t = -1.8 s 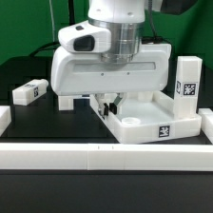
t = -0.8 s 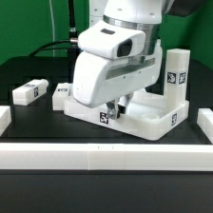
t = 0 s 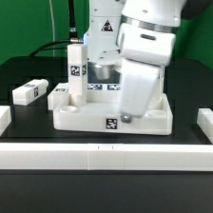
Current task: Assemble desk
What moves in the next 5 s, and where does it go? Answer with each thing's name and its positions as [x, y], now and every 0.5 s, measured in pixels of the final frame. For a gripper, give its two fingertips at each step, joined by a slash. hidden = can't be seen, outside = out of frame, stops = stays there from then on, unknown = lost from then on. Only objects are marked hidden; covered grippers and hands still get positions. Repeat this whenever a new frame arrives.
white desk top with attached legs: [114, 107] [124, 112] [132, 116] [149, 124] [148, 125] stops
gripper: [129, 120]/[129, 118] [143, 124]/[143, 122] [153, 127]/[152, 125] [173, 138]/[172, 136] [166, 131]/[161, 121] [137, 102]/[133, 87] [130, 101]/[128, 86] [117, 99]/[130, 89] [91, 98]/[122, 94] [75, 96]/[118, 97] [56, 92]/[102, 97]

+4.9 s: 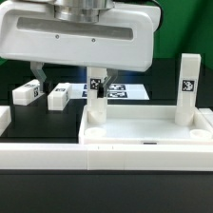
gripper: [51, 92]/[97, 96] [55, 92]/[100, 98] [17, 85]/[58, 88] [18, 86]/[57, 87] [17, 85]/[51, 86] [23, 85]/[56, 84] [29, 85]/[61, 83] [23, 89]/[53, 87] [24, 89]/[53, 87] [25, 91]/[54, 90] [29, 91]/[57, 91]

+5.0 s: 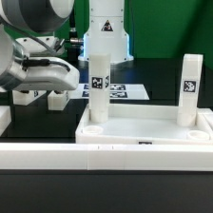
white desk top with attached legs: [146, 124] [146, 124] [146, 124] [150, 126] stops
white desk leg: [60, 96] [60, 96] [60, 96] [60, 96] [60, 96] [58, 96] [50, 91] [47, 89] [40, 81] [36, 72] [33, 79]
gripper: [29, 91]/[57, 91] [35, 93]/[63, 95] [37, 97]/[65, 99] [41, 100]/[69, 102] [45, 101]/[67, 103] [50, 101]/[62, 103] [38, 92]/[52, 92] [35, 90]/[49, 90] [24, 83]/[40, 82] [19, 70]/[36, 70] [20, 62]/[39, 62]

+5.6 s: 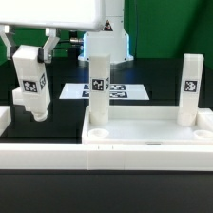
white desk leg: [32, 82] [81, 73] [95, 76] [135, 73] [168, 77] [176, 82] [194, 85] [211, 87] [208, 91] [210, 92] [211, 93]
gripper: [20, 59]/[40, 61] [66, 46]/[88, 47] [94, 41]/[117, 42] [125, 39]/[148, 39] [159, 44]/[182, 44] [168, 51]/[189, 51] [207, 54]/outside [206, 56]/outside [202, 60]/outside [208, 61]/outside [209, 61]/outside

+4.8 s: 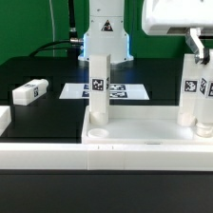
white desk leg: [211, 92] [211, 94] [211, 97] [210, 101] stops
gripper: [208, 61]/outside [210, 64]/outside [206, 69]/outside [206, 72]/outside [190, 70]/outside [186, 53]/outside [188, 64]/outside [195, 66]/outside [180, 74]/outside [195, 75]/outside [206, 76]/outside

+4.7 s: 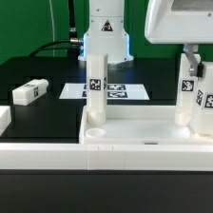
gripper: [201, 75]/outside [205, 75]/outside [202, 75]/outside [204, 75]/outside [200, 75]/outside [191, 76]/outside [190, 78]/outside [191, 78]/outside [202, 79]/outside stops

